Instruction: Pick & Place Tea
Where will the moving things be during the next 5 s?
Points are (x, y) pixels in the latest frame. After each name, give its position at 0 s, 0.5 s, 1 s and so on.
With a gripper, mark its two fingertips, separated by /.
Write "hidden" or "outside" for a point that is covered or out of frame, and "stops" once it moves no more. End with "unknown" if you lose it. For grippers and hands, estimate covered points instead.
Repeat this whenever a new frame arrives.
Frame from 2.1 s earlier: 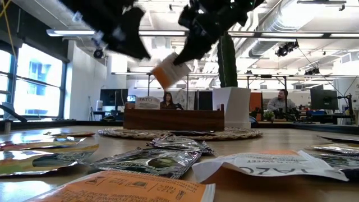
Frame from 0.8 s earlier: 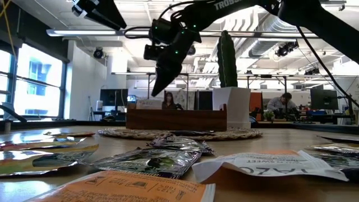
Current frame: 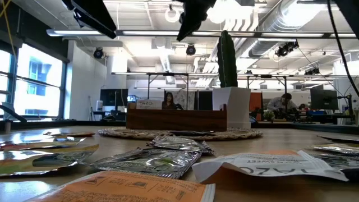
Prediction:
white and orange Tazo tea packet: (268, 165) (268, 165) (268, 165) (268, 165) (268, 165) (268, 165) (254, 166) (216, 150) (216, 150) (213, 150) (208, 141)
black and green foil tea packet: (145, 163) (145, 163) (145, 163) (145, 163) (145, 163) (145, 163) (144, 163) (121, 155) (121, 155) (120, 155) (118, 158)
silver foil tea packet: (181, 145) (181, 145) (181, 145) (181, 145) (181, 145) (181, 145) (179, 144) (173, 141) (173, 141) (173, 141) (177, 143)
yellow foil tea packet: (39, 160) (39, 160) (39, 160) (39, 160) (39, 160) (39, 160) (39, 160) (29, 157) stops
robot's left gripper: (116, 37)/(116, 30) (113, 32)/(110, 21) (114, 31)/(111, 19) (116, 30)/(114, 19) (123, 22)/(122, 8) (117, 23)/(113, 7) (117, 22)/(112, 5) (116, 21)/(111, 3) (111, 23)/(105, 5) stops
robot's right gripper: (181, 38)/(179, 41) (223, 63)/(218, 67) (238, 62)/(224, 64) (300, 63)/(261, 65) (308, 147)/(252, 130) outside/(285, 148) (294, 192)/(250, 167) (195, 103)/(195, 102) (196, 65)/(191, 66) (212, 153)/(191, 143) (208, 158)/(205, 157)

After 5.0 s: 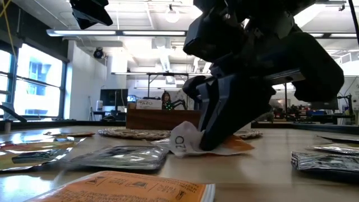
white and orange Tazo tea packet: (208, 141) (168, 81) (155, 66) (147, 64) (145, 78) (143, 92) (143, 101) (146, 102) (148, 103) hidden hidden
silver foil tea packet: (177, 143) (191, 141) stops
robot's left gripper: (112, 23)/(108, 5) (121, 37)/(120, 24) (131, 65)/(133, 59) (138, 61)/(138, 55) (139, 63)/(140, 63) (144, 82)/(144, 82) (144, 98)/(144, 98) (148, 95)/(149, 98) (149, 90)/(150, 89) (144, 51)/(143, 45) (131, 37)/(129, 27)
robot's right gripper: (208, 158)/(205, 157) (166, 82)/(166, 82) (148, 58)/(149, 58) (147, 54)/(147, 54) (166, 84)/(170, 81) (188, 102)/(191, 97) (189, 102)/(191, 97) (187, 100)/(189, 96) (165, 77)/(164, 80) outside outside/(24, 179)

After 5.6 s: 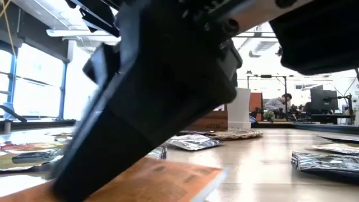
white and orange Tazo tea packet: (118, 185) (150, 78) (134, 76) (130, 74) (121, 57) (109, 38) (110, 41) (112, 47) (144, 90) (146, 97) (152, 85)
robot's left gripper: (120, 35)/(117, 25) (109, 41)/(98, 33) (94, 50)/(72, 48) (105, 39)/(89, 42) (106, 33)/(87, 33) (100, 32)/(98, 32) (93, 32)/(92, 32) (112, 41)/(112, 41) (144, 82)/(144, 82) (147, 89)/(147, 89) (150, 77)/(150, 77)
robot's right gripper: outside/(91, 199) (135, 51)/(135, 52) (125, 93)/(125, 94) (119, 77)/(119, 77) (107, 52)/(107, 52) (96, 43)/(96, 44) (97, 40)/(96, 51) (161, 63)/(159, 73) (205, 68)/(204, 70) (204, 59)/(201, 62) (204, 59)/(201, 62)

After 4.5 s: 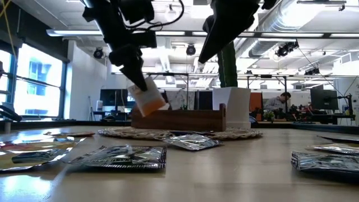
white and orange Tazo tea packet: (146, 97) (152, 85) (146, 99) (148, 100) (151, 103) (154, 105) (154, 105) (154, 105) (153, 108) (152, 111) (152, 111)
robot's left gripper: (147, 89)/(147, 89) (150, 77)/(150, 77) (145, 95)/(145, 95) (155, 87)/(153, 90) (150, 89)/(147, 93) (153, 90)/(153, 91) (125, 57)/(125, 57) (95, 27)/(95, 27) (92, 27)/(92, 27) (91, 28)/(91, 28) (88, 30)/(88, 30)
robot's right gripper: (204, 59)/(201, 62) (204, 59)/(201, 62) (204, 59)/(201, 62) (203, 59)/(201, 62) (203, 59)/(201, 62) (203, 59)/(201, 62) (158, 67)/(159, 67) (150, 98)/(150, 98) (161, 100)/(161, 100) (151, 106)/(151, 106) (154, 62)/(154, 62)

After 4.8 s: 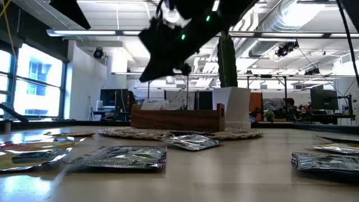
robot's left gripper: (91, 28)/(91, 28) (88, 29)/(88, 29) (85, 16)/(85, 16) (94, 2)/(94, 2) (97, 0)/(97, 0) (103, 3)/(103, 3) (100, 7)/(100, 7) (101, 37)/(98, 35) (84, 39)/(81, 38) (47, 72)/(48, 68) (38, 115)/(44, 109)
robot's right gripper: (141, 79)/(141, 79) (162, 38)/(162, 38) (165, 30)/(165, 30) (167, 31)/(167, 31) (162, 21)/(162, 22) (153, 31)/(154, 36) (153, 38)/(154, 46) (182, 71)/(186, 76) (178, 84)/(182, 87) (124, 94)/(129, 94) (103, 101)/(108, 100)

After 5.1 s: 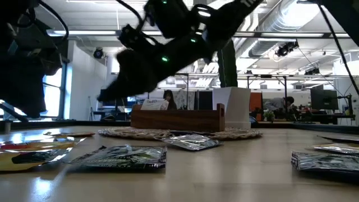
yellow and red tea packet: (70, 135) (71, 135) (71, 135) (77, 135) (77, 134) (73, 133) (71, 135) (98, 76) (125, 82) (151, 89) (173, 94)
robot's left gripper: (38, 116)/(44, 110) (38, 129)/(45, 123) (46, 136)/(53, 129) (56, 136)/(63, 129) (53, 138)/(60, 131) (58, 138)/(65, 130) (63, 133)/(64, 132) (94, 69)/(94, 69) (151, 52)/(151, 52) (167, 88)/(167, 88) (170, 87)/(170, 87)
robot's right gripper: (98, 98)/(103, 98) (95, 128)/(101, 125) (92, 131)/(96, 128) (90, 130)/(94, 128) (97, 137)/(98, 136) (94, 140)/(94, 140) (93, 137)/(93, 137) (144, 68)/(145, 69) (245, 54)/(241, 56) (282, 80)/(281, 80) (274, 65)/(273, 65)

